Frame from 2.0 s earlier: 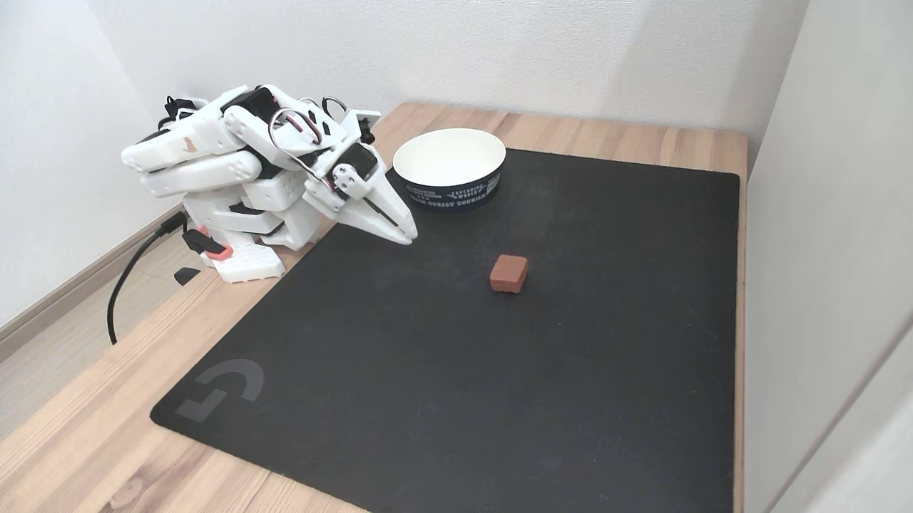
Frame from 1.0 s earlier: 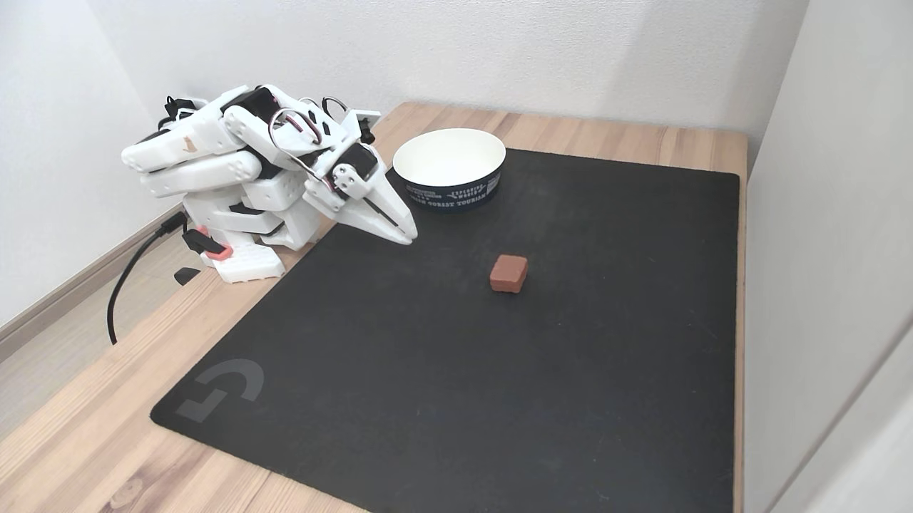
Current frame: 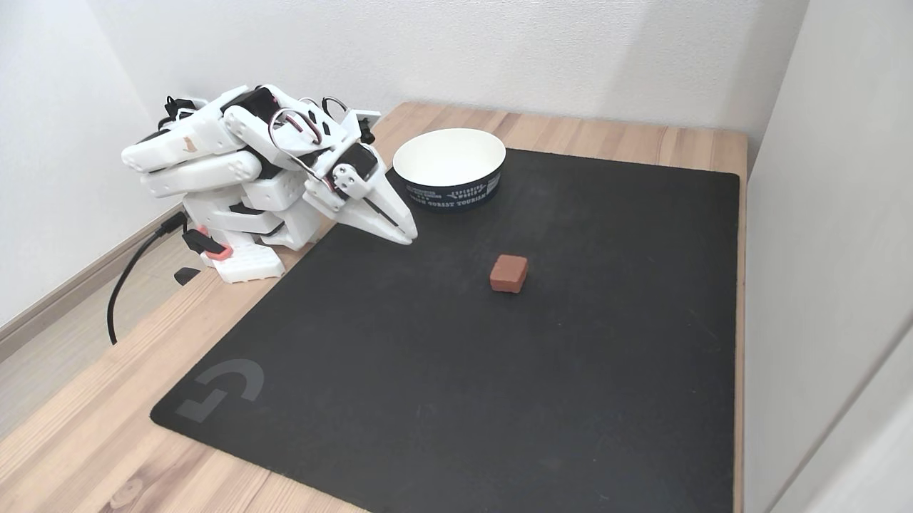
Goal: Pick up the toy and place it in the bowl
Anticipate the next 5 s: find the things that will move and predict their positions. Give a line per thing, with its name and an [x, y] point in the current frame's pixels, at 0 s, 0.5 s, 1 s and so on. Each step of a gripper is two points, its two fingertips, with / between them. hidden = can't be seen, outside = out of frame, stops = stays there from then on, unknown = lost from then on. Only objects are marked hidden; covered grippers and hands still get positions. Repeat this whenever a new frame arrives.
gripper: [413, 241]/[413, 241] [413, 241]/[413, 241] [413, 241]/[413, 241] [410, 238]/[411, 238] [439, 226]/[439, 226] [475, 228]/[475, 228] [504, 251]/[504, 251] [507, 253]/[508, 253] [491, 254]/[544, 264] [475, 253]/[526, 267] [477, 285]/[525, 302]

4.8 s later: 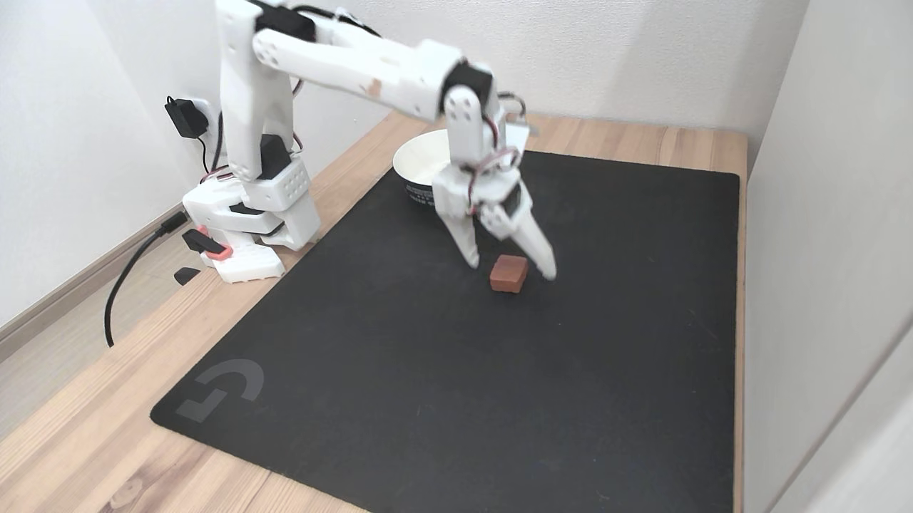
red-brown toy block: [509, 274] [509, 274] [507, 273] [514, 227] [486, 156] [454, 145] [455, 162] [468, 172] [475, 178] stops
gripper: [477, 268]/[527, 283] [474, 289]/[522, 308] [482, 292]/[492, 296] [500, 254]/[511, 255] [478, 159]/[488, 155] [442, 164]/[450, 158] [444, 169]/[453, 162] [461, 162]/[487, 140] [494, 170]/[494, 170] [434, 239]/[434, 239] [414, 255]/[414, 254]

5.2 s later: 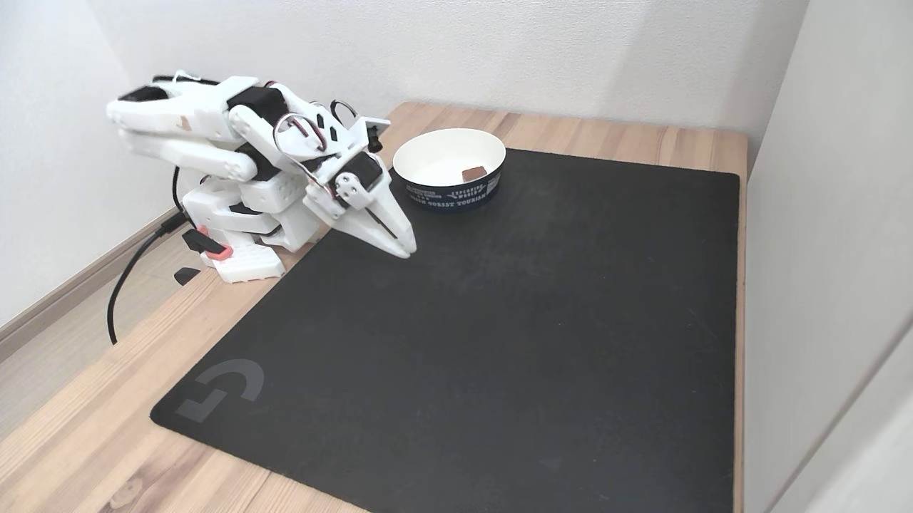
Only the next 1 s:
gripper: [410, 256]/[410, 256] [413, 237]/[413, 237] [412, 238]/[412, 238]

